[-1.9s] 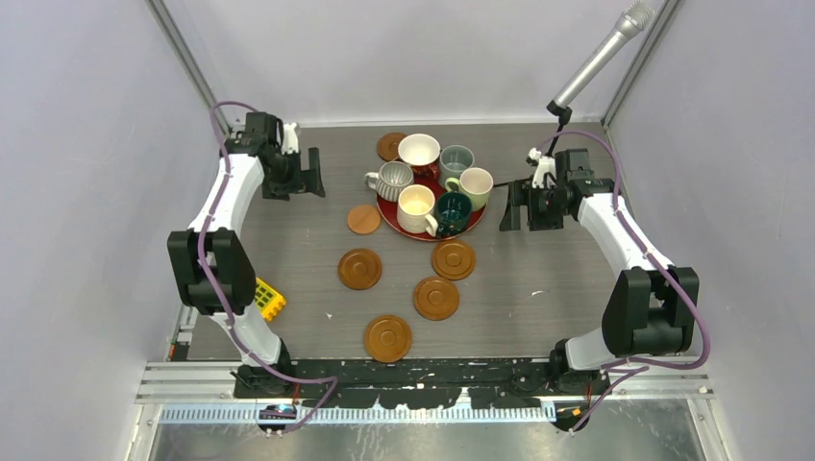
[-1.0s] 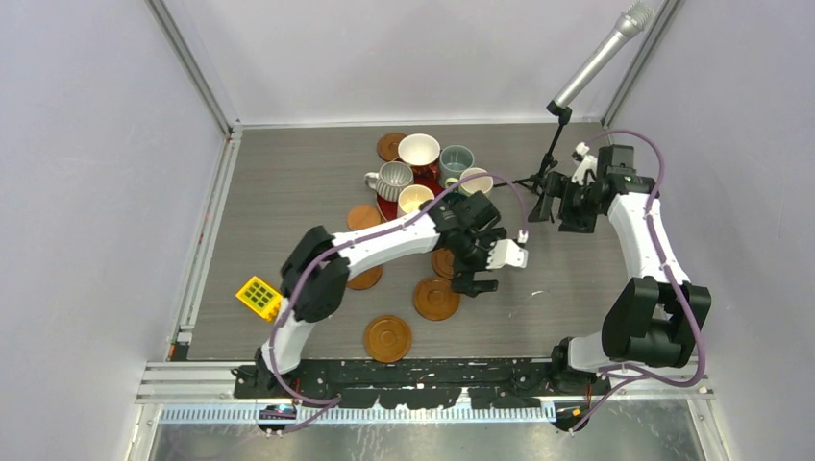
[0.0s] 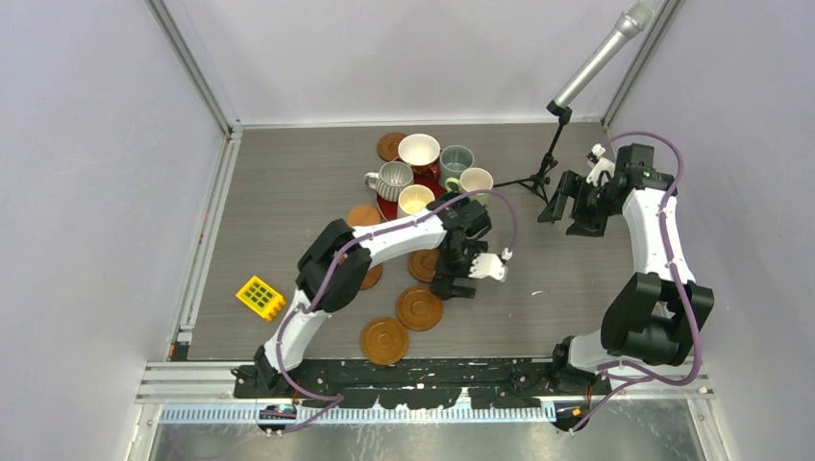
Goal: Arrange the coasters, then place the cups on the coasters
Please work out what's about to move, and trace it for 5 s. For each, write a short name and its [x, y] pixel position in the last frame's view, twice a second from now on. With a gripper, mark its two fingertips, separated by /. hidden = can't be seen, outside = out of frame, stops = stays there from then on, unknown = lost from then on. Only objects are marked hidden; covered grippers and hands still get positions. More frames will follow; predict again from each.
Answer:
round red tray: [432, 202] [432, 202] [432, 202] [432, 202] [432, 202] [454, 214] [465, 223] [485, 240] [510, 258] [520, 263] [523, 265]
wide cup with white interior: [419, 152] [419, 152] [419, 152] [419, 152] [419, 152] [439, 165] [448, 174] [460, 195] [480, 215] [492, 220] [495, 222]
grey-blue mug: [456, 163] [456, 163] [456, 163] [456, 163] [456, 163] [477, 175] [487, 182] [500, 196] [521, 211] [534, 219] [537, 222]
light green mug: [472, 187] [472, 187] [472, 187] [472, 187] [472, 187] [495, 196] [504, 203] [521, 216] [548, 230] [560, 240] [563, 242]
dark teal mug: [452, 211] [452, 211] [452, 211] [452, 211] [452, 211] [481, 226] [496, 235] [522, 251] [552, 267] [561, 276] [564, 279]
cream mug: [416, 209] [416, 209] [416, 209] [416, 209] [416, 209] [443, 225] [457, 235] [481, 258] [512, 280] [521, 287] [523, 289]
ribbed grey cup: [392, 180] [392, 180] [392, 180] [392, 180] [392, 180] [415, 197] [426, 208] [446, 233] [471, 257] [481, 262] [484, 264]
brown wooden coaster: [429, 264] [396, 253] [378, 241] stops
brown wooden coaster: [419, 307] [388, 312] [378, 312] stops
brown wooden coaster: [385, 340] [367, 355] stops
robot's left gripper: [455, 268]/[445, 299] [401, 264]/[392, 295] [381, 234]/[386, 268] [358, 224]/[371, 257] [348, 218]/[364, 249] [346, 216]/[362, 248] [347, 213]/[364, 245] [348, 215]/[365, 246] [350, 208]/[368, 235] [357, 157]/[385, 174] [354, 145]/[383, 154]
robot's right gripper: [541, 220]/[567, 231] [516, 233]/[535, 241] [485, 222]/[499, 230] [477, 217]/[486, 223] [481, 219]/[482, 219] [508, 231]/[509, 232] [522, 241]/[523, 241] [544, 254]/[545, 255] [575, 267]/[575, 268] [587, 276]/[609, 280] [587, 265]/[618, 271]

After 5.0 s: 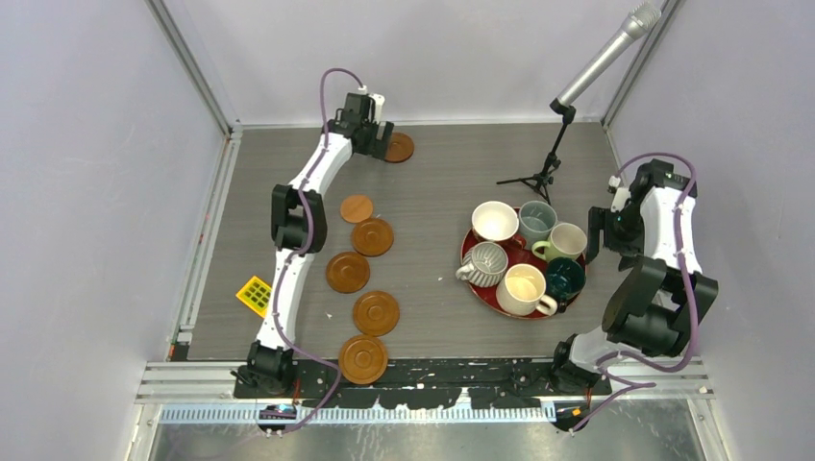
brown wooden coaster: [396, 148] [396, 148] [395, 148] [374, 163] [330, 194] [281, 229] stops
small orange coaster: [357, 209] [357, 209] [357, 209] [357, 209] [354, 212] [352, 215] [352, 215] [348, 218] [344, 221] [319, 250] [309, 264]
robot's left gripper: [354, 145]/[383, 153] [356, 141]/[385, 149] [355, 139]/[383, 151] [341, 156]/[367, 169] [293, 197]/[316, 205] [255, 236]/[279, 241] [265, 207]/[292, 215] [331, 199]/[354, 210] [327, 211]/[347, 223] [304, 242]/[319, 254] [277, 272]/[291, 285]
robot's right gripper: [587, 263]/[619, 269] [591, 250]/[625, 256] [594, 235]/[628, 241] [594, 229]/[627, 235] [582, 209]/[616, 214] [550, 198]/[583, 197] [538, 191]/[569, 188] [534, 195]/[565, 193] stops

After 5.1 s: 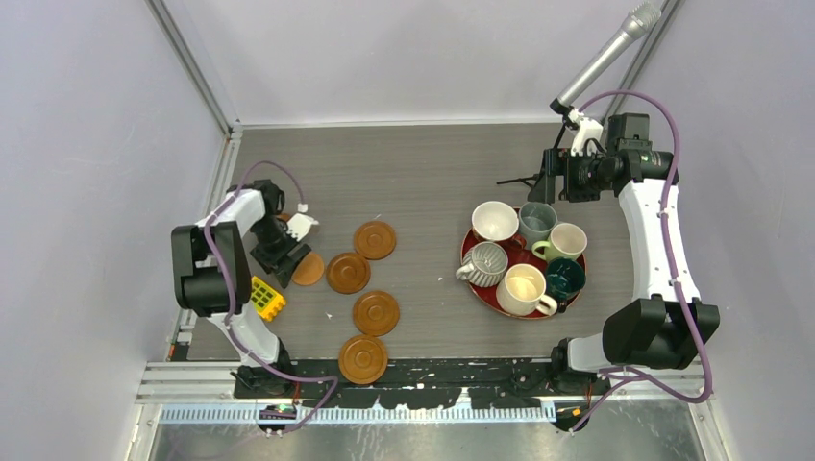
brown wooden coaster: [279, 230] hidden [273, 231] [267, 226] [266, 218] [266, 212] [266, 211] hidden [266, 211] stops
brown wooden coaster: [374, 239] [374, 239] [374, 239] [374, 239] [374, 239] [374, 239] [374, 239] [374, 240] [367, 234] [342, 217] [327, 212]
robot's left gripper: [271, 273]/[287, 285] [272, 229]/[293, 241] [275, 234]/[296, 239] [268, 221]/[285, 225] [274, 211]/[291, 215] [266, 207]/[288, 213] [304, 191]/[327, 206] [352, 222]/[367, 243] [362, 220]/[375, 237] [322, 205]/[336, 213] [305, 202]/[319, 210]

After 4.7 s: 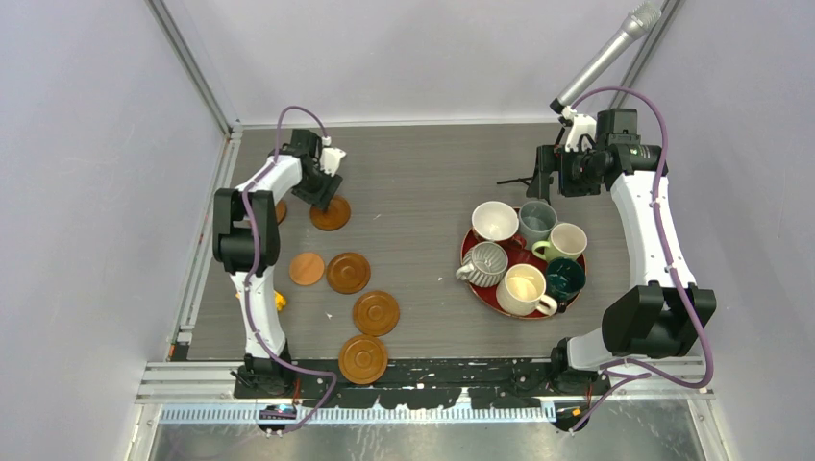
brown wooden coaster: [348, 271] [348, 271] [348, 271] [348, 272] [349, 274] [366, 251] [383, 229] [387, 219] stops
robot's left gripper: [312, 202]/[326, 210] [303, 202]/[318, 210] [303, 190]/[328, 205] [339, 243]/[348, 270] [351, 246]/[352, 277] [359, 237]/[361, 258] [376, 205]/[384, 221] [377, 198]/[388, 211] [376, 193]/[389, 208] [363, 183]/[381, 203] [330, 244]/[345, 267]

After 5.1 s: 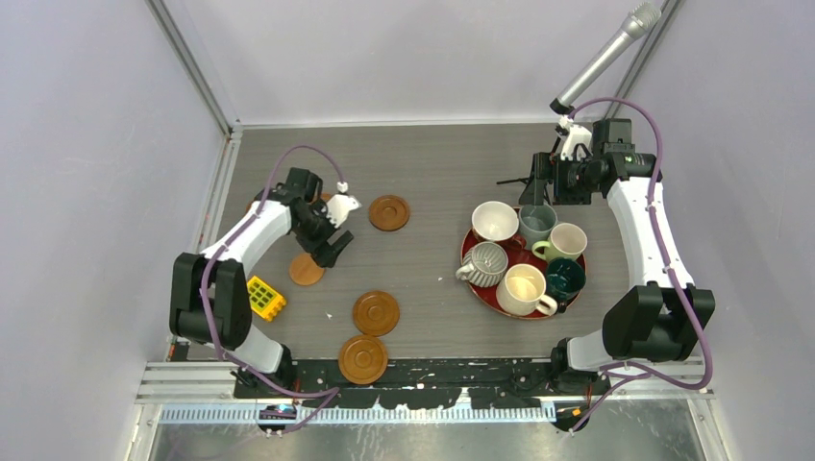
brown wooden coaster: [376, 312] [376, 312] [376, 312] [376, 312] [376, 312] [376, 312] [376, 312] [376, 313] [373, 311] [347, 296] [321, 279]
small orange coaster: [307, 267] [307, 267] [303, 268] [283, 269] [263, 270] [259, 272] [252, 274] hidden hidden [252, 274] [252, 274]
robot's left gripper: [316, 242]/[333, 265] [305, 243]/[321, 270] [316, 252]/[325, 280] [299, 254]/[305, 279] [269, 257]/[274, 282] [264, 257]/[270, 284] [298, 227]/[303, 259] [388, 278]/[382, 310] [380, 279]/[377, 309] [334, 264]/[338, 286] [314, 251]/[320, 271]

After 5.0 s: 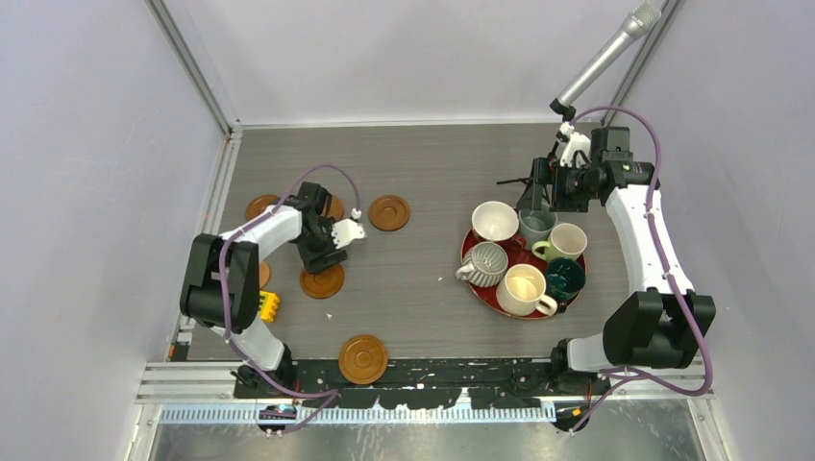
brown wooden coaster: [363, 359] [363, 359] [363, 359] [363, 359] [374, 334] [385, 306] [393, 284] [395, 278] stops
robot's left gripper: [314, 252]/[320, 272] [315, 245]/[324, 270] [360, 288]/[357, 321] [362, 315]/[359, 341] [376, 296]/[377, 316] [383, 268]/[388, 286] [390, 247]/[396, 263] [394, 236]/[403, 257] [403, 218]/[414, 246] [437, 248]/[444, 276] [453, 261]/[459, 288]
robot's right gripper: [518, 206]/[549, 208] [518, 206]/[549, 208] [518, 206]/[548, 208] [517, 205]/[547, 208] [517, 208]/[547, 210] [517, 209]/[547, 211] [518, 209]/[548, 211] [518, 208]/[548, 211] [525, 204]/[557, 202] [574, 224]/[613, 221] [580, 230]/[617, 234]

